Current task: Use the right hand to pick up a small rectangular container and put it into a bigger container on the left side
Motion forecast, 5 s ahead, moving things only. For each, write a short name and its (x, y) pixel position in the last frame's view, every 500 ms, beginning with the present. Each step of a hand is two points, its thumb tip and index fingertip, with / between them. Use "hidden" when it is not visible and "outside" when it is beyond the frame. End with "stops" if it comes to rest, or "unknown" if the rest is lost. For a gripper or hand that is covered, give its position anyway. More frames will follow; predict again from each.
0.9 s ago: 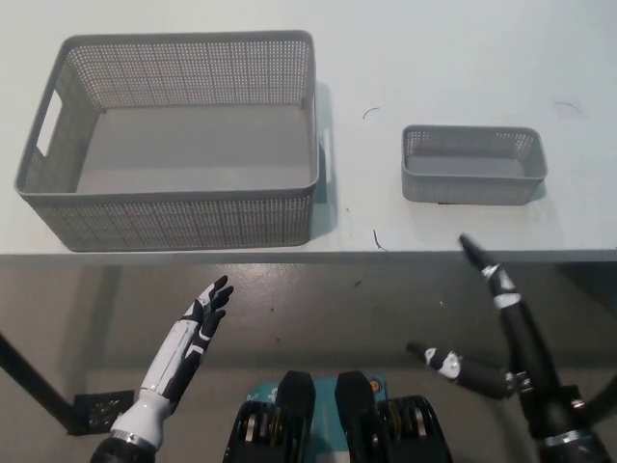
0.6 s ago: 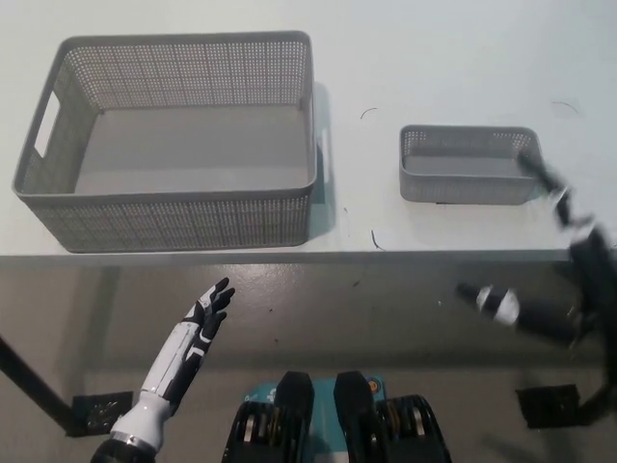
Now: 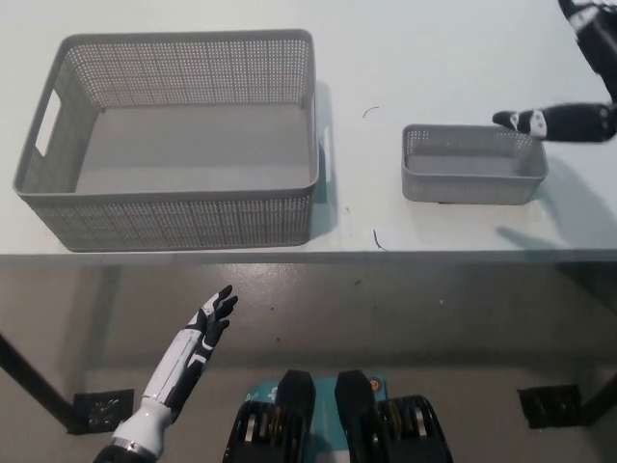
small gray rectangular basket: (473, 164) (473, 164) (473, 164) (473, 164) (473, 164) (473, 164) (473, 164) (473, 163) (465, 156) (454, 118) (487, 14)
left robot hand: (202, 310)/(230, 287) (194, 314)/(225, 291) (193, 320)/(224, 296) (192, 321)/(223, 297) (192, 324)/(223, 300) (193, 327)/(224, 304) (194, 330)/(225, 307) (194, 330)/(225, 307) (194, 329)/(225, 306) (193, 327)/(224, 304) (191, 323)/(222, 300)
right robot hand: (494, 119)/(545, 0) (476, 110)/(477, 0) (467, 92)/(463, 0) (468, 141)/(451, 65) (464, 160)/(442, 91) (456, 176)/(434, 109) (459, 186)/(442, 119) (460, 193)/(444, 127) (441, 183)/(432, 117) (424, 138)/(436, 79) (451, 23)/(463, 0)

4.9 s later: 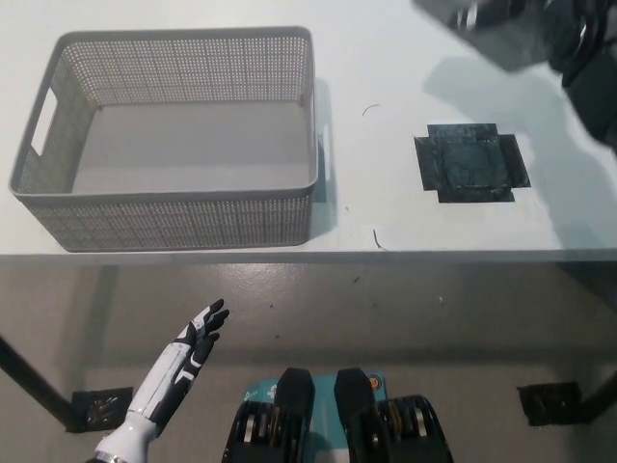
small gray rectangular basket: (487, 14) hidden (229, 0) (208, 54) (185, 102) (164, 128) (179, 142) (211, 172) stops
left robot hand: (191, 323)/(222, 300) (191, 323)/(223, 300) (192, 323)/(224, 300) (196, 315)/(228, 292) (201, 307)/(232, 285) (205, 304)/(237, 283) (207, 299)/(240, 278) (206, 303)/(239, 282) (207, 308)/(239, 287) (208, 308)/(240, 288) (210, 302)/(243, 282)
right robot hand: (451, 23)/(463, 0) outside outside outside (165, 131)/(167, 42) (175, 144)/(163, 50) (206, 112)/(196, 12) outside (388, 255)/(430, 157) (382, 347)/(402, 230) (387, 391)/(408, 275)

